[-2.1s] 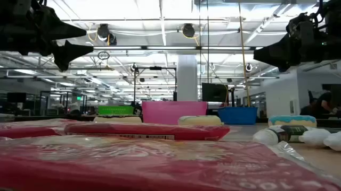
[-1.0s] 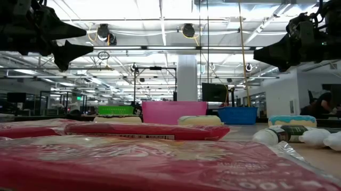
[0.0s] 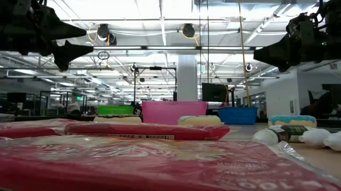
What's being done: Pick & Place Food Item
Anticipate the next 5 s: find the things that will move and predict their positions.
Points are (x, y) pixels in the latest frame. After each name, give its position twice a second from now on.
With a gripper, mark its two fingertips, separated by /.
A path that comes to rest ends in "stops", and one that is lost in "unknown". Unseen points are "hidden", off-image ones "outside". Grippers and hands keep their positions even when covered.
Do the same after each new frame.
blue frosted donut: (293, 123) (293, 123) (293, 123) (293, 123) (293, 123) (293, 123) (293, 123) (292, 122) (262, 95) (239, 82) (231, 90)
robot's right gripper: (255, 60)/(254, 63) (255, 60)/(254, 63) (255, 60)/(254, 63) (255, 44)/(254, 50) (268, 10)/(262, 19) (269, 50)/(261, 63) (290, 114)/(286, 108) (292, 127)/(289, 125) (260, 96)/(260, 97) (227, 60)/(229, 60) (229, 83)/(231, 84)

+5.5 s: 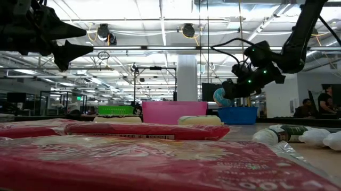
blue frosted donut: (223, 97) (226, 101) (228, 105) (229, 108) (229, 108) (228, 107) (227, 107) (225, 108) stops
robot's right gripper: (226, 95)/(228, 95) (231, 101)/(233, 101) (232, 104)/(236, 102) (231, 107)/(237, 104) (231, 110)/(238, 108) (230, 102)/(237, 99) (231, 102)/(238, 100) (231, 103)/(237, 101) (227, 99)/(233, 98) (210, 76)/(214, 80) (205, 89)/(209, 93)

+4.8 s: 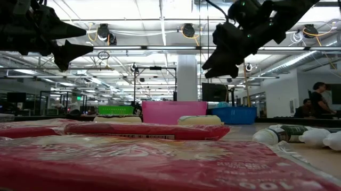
white frosted donut: (199, 123) (198, 123) (197, 123) (197, 118) (198, 96) (199, 74) (206, 71) (216, 79) (227, 91) (228, 96) (230, 101)
robot's right gripper: (204, 71)/(206, 78) (209, 112)/(216, 116) (203, 115)/(209, 122) (205, 115)/(207, 119) (198, 85)/(198, 85) (205, 64)/(205, 65) (211, 63)/(212, 64) (220, 70)/(220, 70) (228, 82)/(228, 82) (230, 86)/(230, 86) (233, 93)/(233, 92)

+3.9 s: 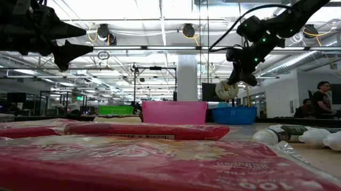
white frosted donut: (226, 90) (228, 95) (229, 100) (231, 105) (227, 106) (228, 106) (230, 108) (233, 110) (237, 111) (240, 112) (240, 113)
robot's right gripper: (228, 81)/(228, 81) (230, 86)/(230, 86) (234, 93)/(234, 93) (234, 98)/(234, 98) (229, 98)/(229, 97) (233, 100)/(232, 96) (235, 99)/(235, 93) (233, 98)/(233, 93) (225, 68)/(228, 66) (241, 86)/(241, 83) (244, 102)/(239, 98)

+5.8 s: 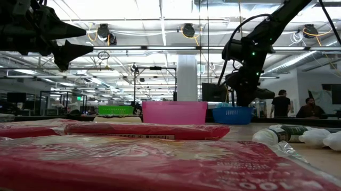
white frosted donut: (235, 114) (231, 111) (228, 110) stops
robot's left gripper: (93, 48)/(86, 33) (93, 48)/(86, 33) (93, 48)/(86, 33) (93, 48)/(86, 33) (93, 48)/(86, 33) (93, 48)/(86, 33) (94, 46)/(88, 27) (98, 65)/(98, 47) (122, 111)/(130, 105) (116, 128)/(123, 125) (106, 118)/(113, 115)
robot's right gripper: (242, 106)/(240, 104) (226, 96)/(226, 95) (226, 101)/(226, 101) (224, 95)/(223, 94) (217, 63)/(217, 63) (241, 28)/(241, 29) (255, 29)/(255, 30) (255, 30)/(255, 30) (255, 31)/(254, 31) stops

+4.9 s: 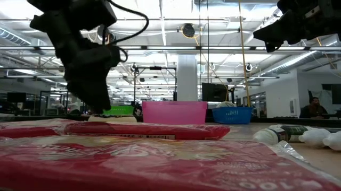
chocolate frosted donut: (112, 121) (120, 110) (132, 96) (160, 68) (171, 57) (170, 60) (170, 59) (172, 58) (184, 61) (206, 70) (225, 87)
robot's left gripper: (104, 114)/(112, 111) (110, 134)/(118, 133) (148, 89)/(149, 88) (172, 53)/(174, 54) (172, 53)/(173, 54) (170, 57)/(171, 58) (172, 54)/(173, 56) (173, 52)/(175, 53) (164, 42)/(174, 42) (169, 28)/(171, 19) (167, 39)/(170, 31)
robot's right gripper: (254, 33)/(254, 33) (254, 33)/(254, 34) (250, 40)/(250, 40) (220, 44)/(220, 48) (189, 38)/(192, 49) (176, 46)/(180, 55) (176, 45)/(179, 53) (177, 50)/(178, 51) (183, 54)/(183, 54) (209, 62)/(209, 62) (227, 78)/(227, 77)

